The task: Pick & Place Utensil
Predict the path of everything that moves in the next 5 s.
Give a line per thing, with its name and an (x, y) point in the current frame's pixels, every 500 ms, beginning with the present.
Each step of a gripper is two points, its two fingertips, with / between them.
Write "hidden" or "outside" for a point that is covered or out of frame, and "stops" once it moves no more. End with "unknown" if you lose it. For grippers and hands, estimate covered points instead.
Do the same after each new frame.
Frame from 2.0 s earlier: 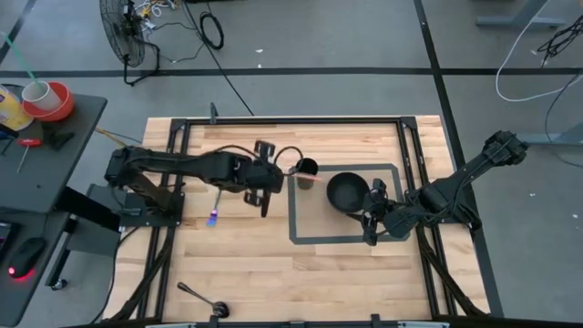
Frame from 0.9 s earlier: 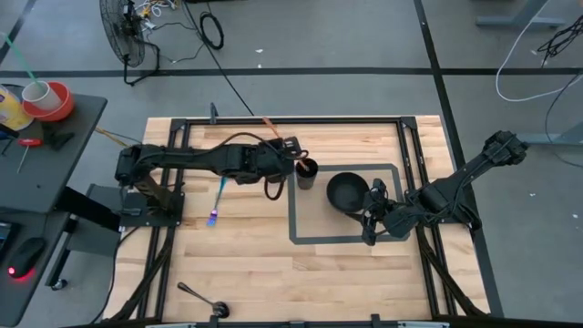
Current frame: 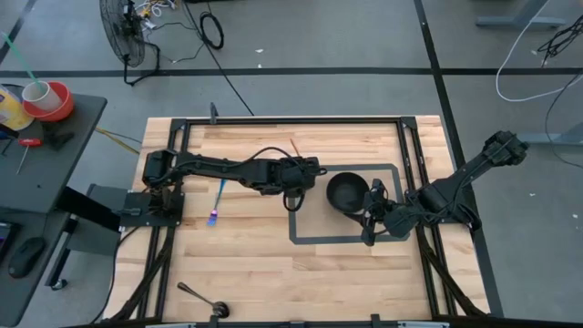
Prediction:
blue fork: (217, 201) (217, 201) (217, 201) (217, 201) (217, 201) (217, 201) (217, 201) (230, 195) (247, 191) (260, 193) (266, 192)
robot's left gripper: (301, 157)/(299, 157) (306, 163)/(297, 166) (258, 191)/(253, 201) (231, 195)/(234, 205) (213, 204)/(220, 211) (212, 202)/(220, 206) (213, 204)/(218, 206) (218, 207)/(219, 207) (245, 197)/(245, 197) (258, 196)/(258, 197) (266, 194)/(266, 195)
robot's right gripper: (344, 214)/(347, 206) (344, 215)/(346, 207) (342, 211)/(345, 203) (339, 209)/(341, 200) (338, 210)/(340, 201) (337, 205)/(339, 197) (336, 205)/(339, 196) (335, 205)/(338, 196) (312, 202)/(315, 195) (290, 192)/(293, 188) (289, 186)/(293, 183)

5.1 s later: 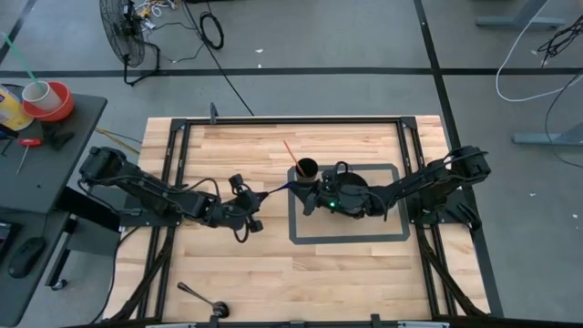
blue fork: (267, 192) (270, 192) (271, 192) (304, 189) (337, 186) (351, 186) stops
robot's left gripper: (267, 194)/(267, 194) (269, 193)/(269, 194) (270, 192)/(271, 194) (258, 202)/(261, 215) (248, 209)/(250, 222) stops
robot's right gripper: (290, 186)/(293, 183) (292, 182)/(295, 180) (293, 180)/(293, 180) (305, 180)/(305, 180) (363, 168)/(363, 168) (371, 164)/(371, 164) (369, 171)/(369, 171) (371, 172)/(371, 172) (374, 173)/(374, 173) (377, 170)/(377, 170) (373, 173)/(373, 173)

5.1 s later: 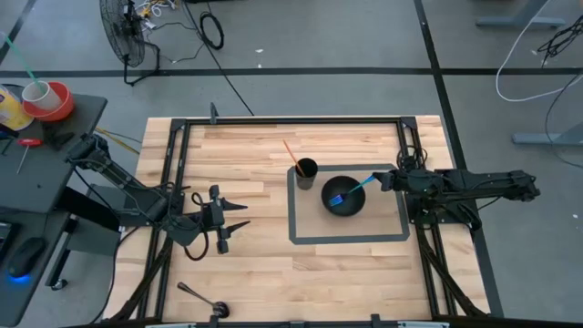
blue fork: (353, 190) (353, 190) (353, 191) (353, 191) (353, 191) (353, 191) (353, 191) (354, 191) (359, 193) (363, 194) (367, 195)
robot's right gripper: (373, 174)/(373, 174) (373, 176)/(373, 176) (371, 179)/(374, 178) (378, 170)/(384, 167) (348, 188)/(351, 178) (345, 225)/(345, 216) (344, 222)/(344, 214) (352, 220)/(352, 216) (351, 217)/(351, 217) (351, 213)/(351, 212) (356, 215)/(356, 215)

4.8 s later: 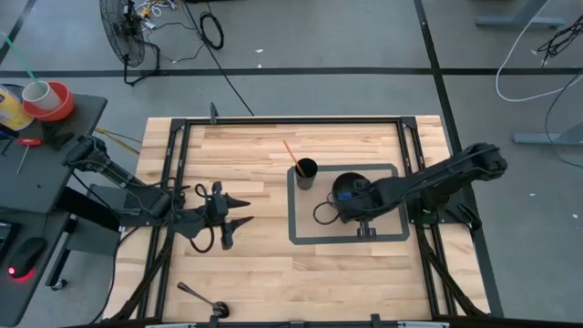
metal spoon: (204, 300) (204, 300) (204, 300) (204, 300) (204, 300) (204, 300) (215, 290) (230, 276) (265, 249) (294, 235) (295, 236)
robot's left gripper: (251, 204)/(254, 217) (251, 206)/(254, 219) (252, 209)/(254, 222) (245, 240)/(244, 253) (217, 286)/(214, 298) (203, 292)/(199, 303) (204, 293)/(203, 296) (224, 276)/(224, 278) (267, 245)/(267, 246) (293, 235)/(293, 236) (297, 234)/(297, 240)
robot's right gripper: (355, 213)/(355, 213) (355, 215)/(355, 214) (355, 218)/(355, 210) (332, 219)/(333, 206) (310, 207)/(311, 194) (307, 208)/(309, 194) (307, 209)/(309, 195) (307, 209)/(309, 196) (309, 230)/(310, 216) (324, 241)/(325, 228) (319, 247)/(320, 234)

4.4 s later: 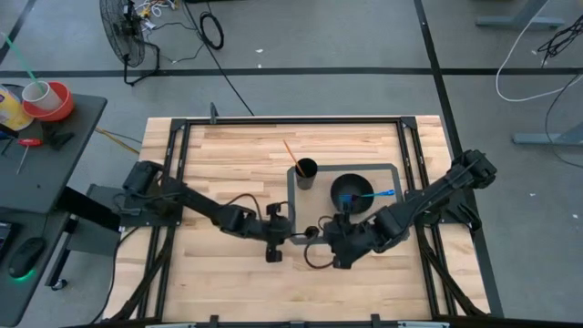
metal spoon: (293, 235) (295, 236) (296, 237) (297, 238) (297, 238) (297, 236) (296, 233) (296, 230) (327, 197) (343, 179) (343, 180)
robot's left gripper: (291, 234)/(291, 235) (297, 235)/(297, 239) (282, 232)/(282, 240) (261, 226)/(262, 233) (258, 217)/(259, 224) stops
robot's right gripper: (324, 239)/(325, 226) (319, 247)/(320, 234) (307, 244)/(307, 231) (295, 243)/(295, 234) (302, 243)/(302, 235) (302, 242)/(302, 237) (302, 240)/(302, 237) (302, 237)/(302, 236) (327, 203)/(327, 202) (347, 182)/(347, 182) (341, 183)/(341, 183)

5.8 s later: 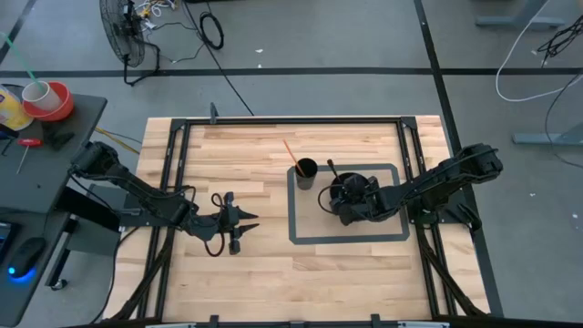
robot's left gripper: (258, 217)/(259, 224) (258, 217)/(259, 224) (258, 222)/(259, 228) (263, 216)/(264, 222) (276, 210)/(275, 216) (261, 193)/(261, 200) (250, 181)/(250, 188) (224, 169)/(225, 176) (223, 174)/(223, 181) (227, 183)/(227, 190) (227, 181)/(228, 187)
robot's right gripper: (340, 186)/(341, 186) (338, 189)/(342, 187) (346, 194)/(350, 190) (307, 233)/(307, 233) (312, 233)/(312, 233) (350, 213)/(350, 212) (365, 199)/(365, 199) (378, 199)/(378, 198) (376, 202)/(376, 202) (364, 187)/(364, 187) (365, 196)/(364, 195)

